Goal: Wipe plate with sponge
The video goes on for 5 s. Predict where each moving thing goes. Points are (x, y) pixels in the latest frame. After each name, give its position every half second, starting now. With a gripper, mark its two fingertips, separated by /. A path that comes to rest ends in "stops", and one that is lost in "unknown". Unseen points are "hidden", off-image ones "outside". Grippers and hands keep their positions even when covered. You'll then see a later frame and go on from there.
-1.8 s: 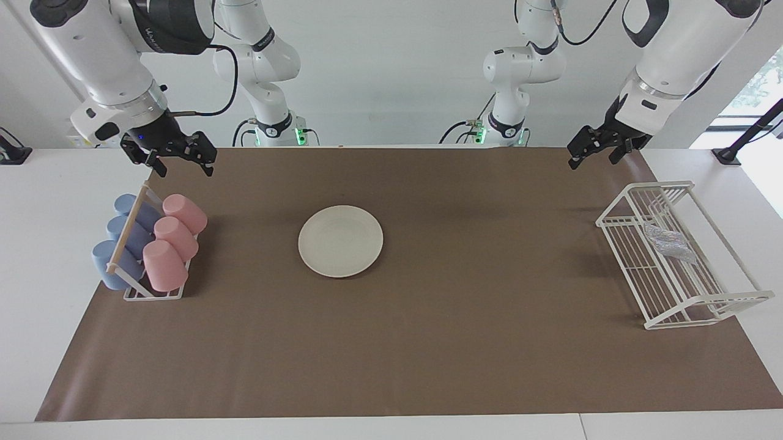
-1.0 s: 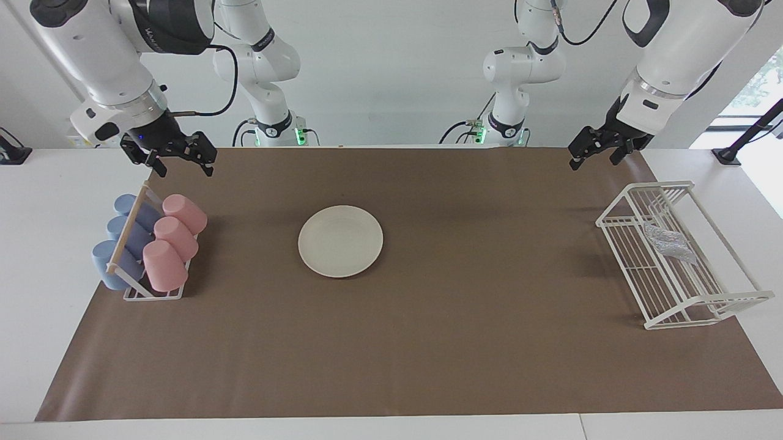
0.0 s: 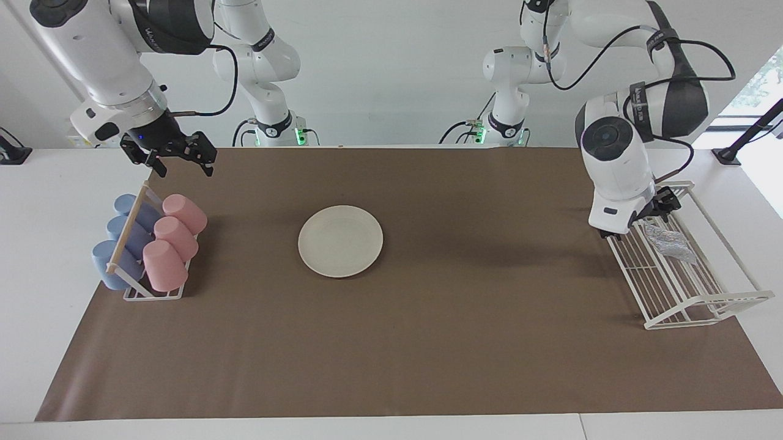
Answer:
silver mesh sponge: (669, 242) (669, 242) (669, 242) (671, 244) (673, 246) (656, 242) (593, 224) (542, 200) (510, 186) (467, 177) (446, 172)
robot's left gripper: (620, 233)/(663, 216) (636, 256)/(676, 236) (642, 257)/(680, 237) (651, 255)/(675, 241) (661, 250)/(664, 248) (658, 234)/(661, 233) (589, 222)/(591, 221) (549, 200)/(550, 200) (508, 184)/(508, 184) (471, 175)/(471, 176) (451, 173)/(451, 174)
robot's right gripper: (167, 174)/(210, 174) (167, 174)/(210, 173) (167, 171)/(210, 171) (163, 165)/(204, 170) (183, 162)/(214, 180) (251, 142)/(261, 172) (304, 129)/(310, 160) (334, 124)/(343, 153) (356, 142)/(358, 169) (385, 148)/(391, 176) (419, 156)/(422, 183)

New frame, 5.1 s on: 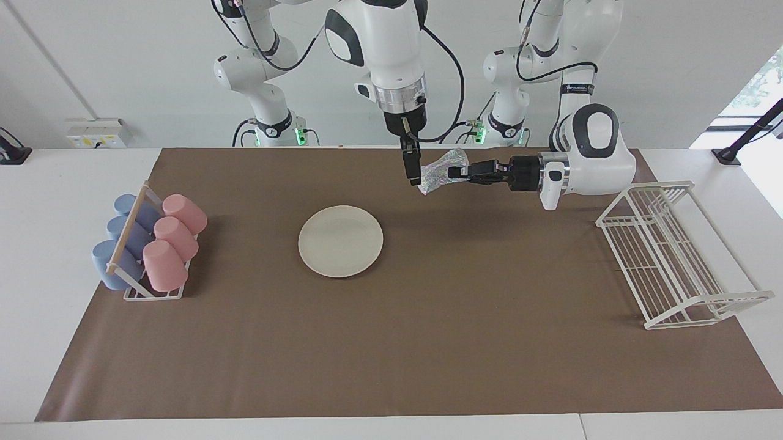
silver mesh sponge: (443, 171) (437, 170) (437, 170) (439, 169) (443, 168) (445, 167) (406, 179) (375, 205) (361, 219) (358, 224) (344, 232)
robot's left gripper: (450, 173)/(450, 174) (446, 171)/(446, 172) (446, 171)/(446, 172) (446, 171)/(446, 172) (449, 171)/(449, 172) (451, 163)/(449, 173) (454, 162)/(452, 174) (469, 173)/(473, 185) (487, 190)/(503, 200) (504, 196)/(527, 205) (509, 197)/(533, 205)
robot's right gripper: (421, 155)/(424, 182) (419, 158)/(427, 185) (421, 159)/(430, 185) (425, 171)/(428, 181) (433, 177)/(434, 178) (434, 174)/(434, 176) (401, 185)/(402, 187) (357, 221)/(358, 222) (350, 231)/(351, 232) (355, 233)/(356, 235) (333, 242)/(334, 244)

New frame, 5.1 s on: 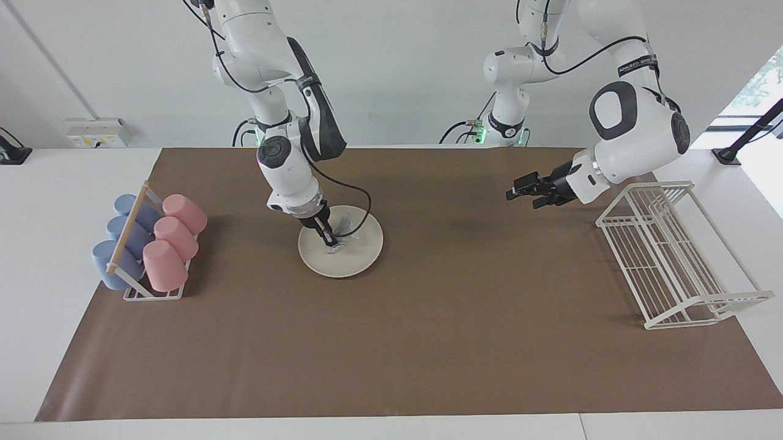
silver mesh sponge: (339, 233) (335, 233) (362, 224) (329, 237) (357, 227) (375, 221) (389, 209) (420, 186) (444, 169) stops
robot's left gripper: (509, 197)/(533, 205) (511, 199)/(535, 206) (511, 200)/(535, 207) (511, 200)/(536, 207) (511, 200)/(535, 207) (511, 200)/(535, 207) (504, 197)/(525, 206) (486, 175)/(496, 192) (479, 161)/(480, 182) (466, 154)/(468, 177) (450, 162)/(452, 170)
robot's right gripper: (331, 243)/(332, 245) (332, 243)/(333, 244) (354, 233)/(354, 234) (325, 245)/(326, 246) (343, 238)/(344, 239) (365, 231)/(366, 233) (384, 214)/(385, 216) (414, 187)/(415, 189) (435, 177)/(435, 179) stops

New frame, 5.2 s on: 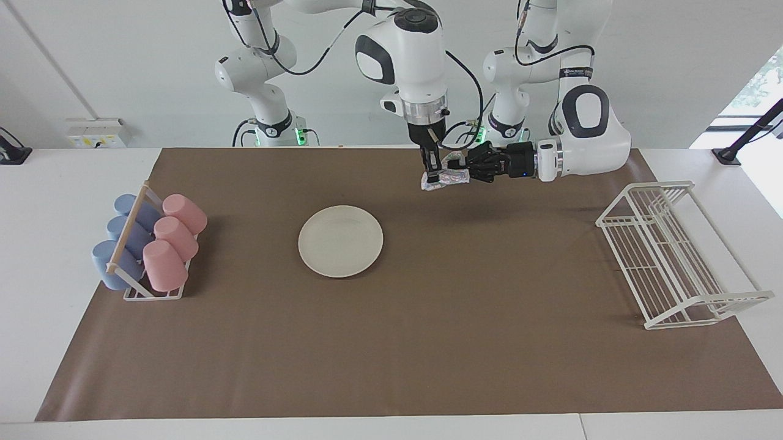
silver mesh sponge: (445, 175) (450, 183) (455, 194) (477, 203) (525, 204) (581, 206) (643, 226) (665, 239) (673, 247) stops
robot's left gripper: (450, 166)/(451, 168) (452, 167)/(452, 169) (456, 187)/(457, 188) (466, 196)/(468, 196) (516, 195)/(518, 194) (565, 199)/(566, 197) (628, 219)/(630, 217) (657, 239)/(659, 238) (658, 242)/(662, 240) (644, 250)/(673, 234) (627, 250)/(666, 231)
robot's right gripper: (433, 180)/(433, 181) (426, 175)/(430, 191) (359, 162)/(379, 184) (293, 140)/(323, 161) (223, 152)/(262, 161) (192, 159)/(234, 161) (183, 164)/(226, 164) (169, 169)/(213, 169) (154, 170)/(197, 169) stops

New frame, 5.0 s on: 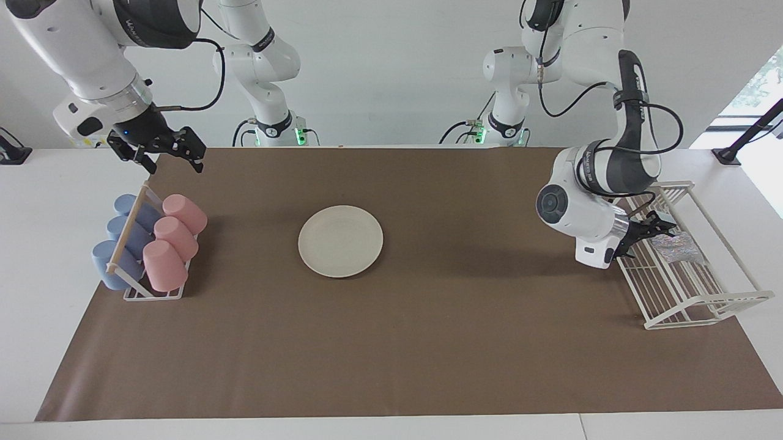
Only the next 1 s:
robot's left gripper: (627, 249)/(666, 230) (606, 226)/(644, 211) (586, 174)/(622, 166)

